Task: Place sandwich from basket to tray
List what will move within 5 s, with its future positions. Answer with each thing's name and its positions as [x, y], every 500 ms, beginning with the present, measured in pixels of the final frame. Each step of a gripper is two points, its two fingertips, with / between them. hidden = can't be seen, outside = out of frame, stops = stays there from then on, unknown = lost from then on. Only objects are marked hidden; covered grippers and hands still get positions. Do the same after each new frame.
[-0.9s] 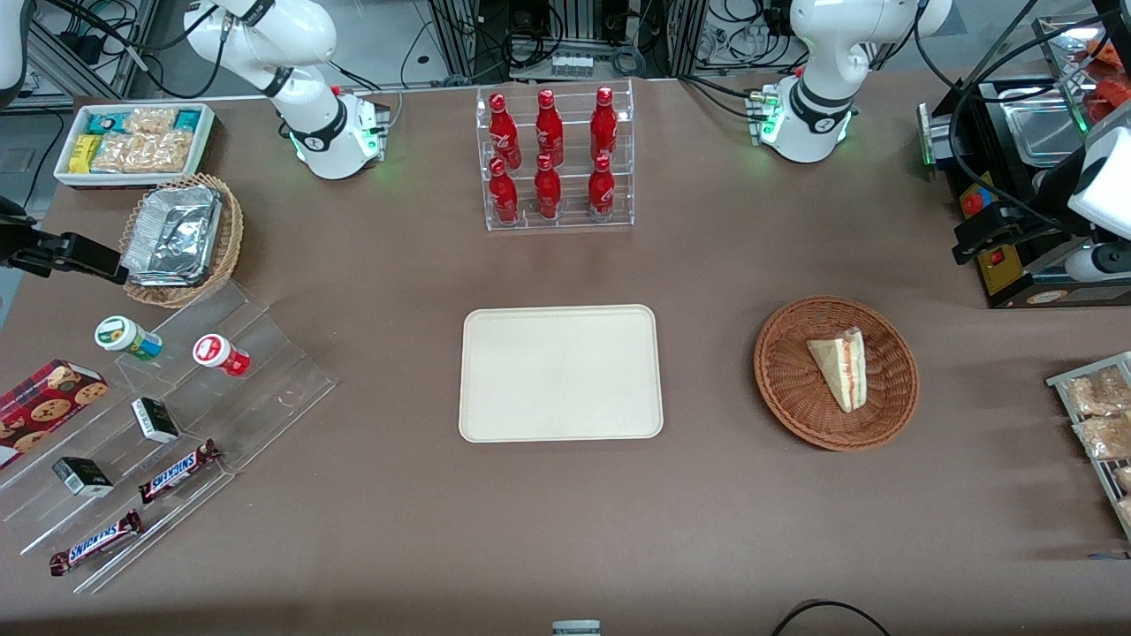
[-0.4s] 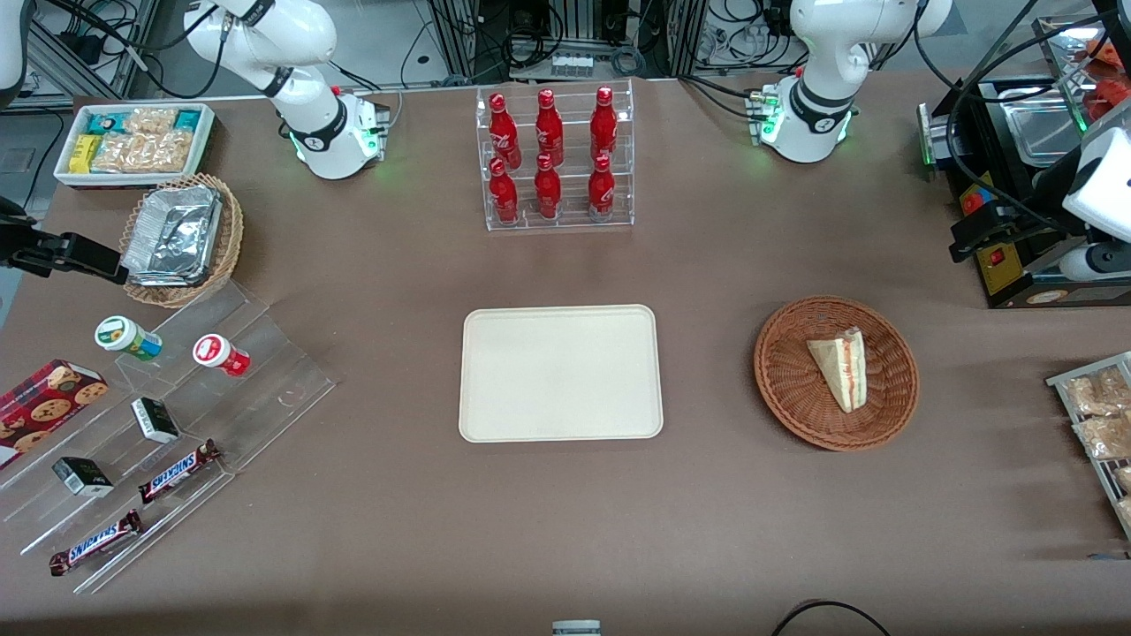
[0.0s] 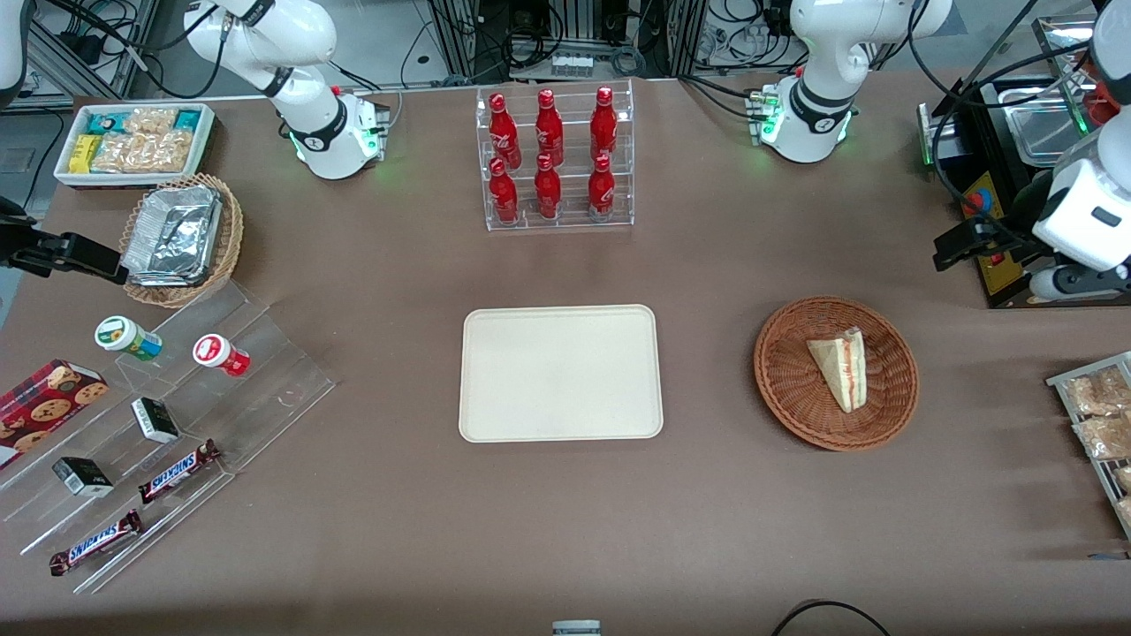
wrapped triangular sandwich: [841, 367] [841, 367] [841, 367] [841, 367] [841, 367] [841, 367] [841, 367] [843, 368] [846, 369] [829, 371] [790, 375]
gripper: [940, 264]/[1010, 255] [919, 300]/[984, 291] [900, 330]/[957, 313] [866, 342]/[919, 323] [846, 352]/[894, 334] [835, 355]/[881, 339] [828, 356]/[872, 339] [826, 357]/[857, 344] [839, 353]/[847, 350] [853, 356]/[860, 353] [788, 351]/[796, 350]

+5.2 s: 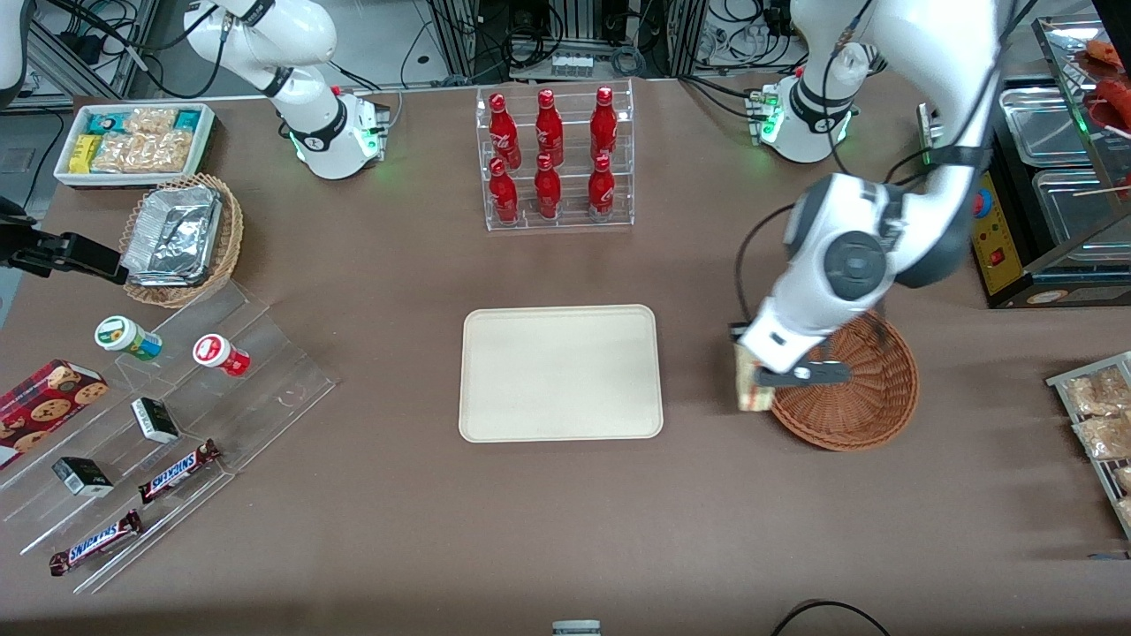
wrapped triangular sandwich: [753, 375] [665, 374] [614, 385] [606, 390] stops
gripper: [754, 345]/[763, 344] [659, 345]/[667, 345] [616, 363]/[624, 363] [605, 371]/[613, 371] [595, 374]/[619, 374] [584, 378]/[632, 377] [592, 391]/[641, 388] [620, 412]/[674, 406] [709, 426]/[768, 418] [813, 406]/[876, 396] [857, 345]/[924, 332]

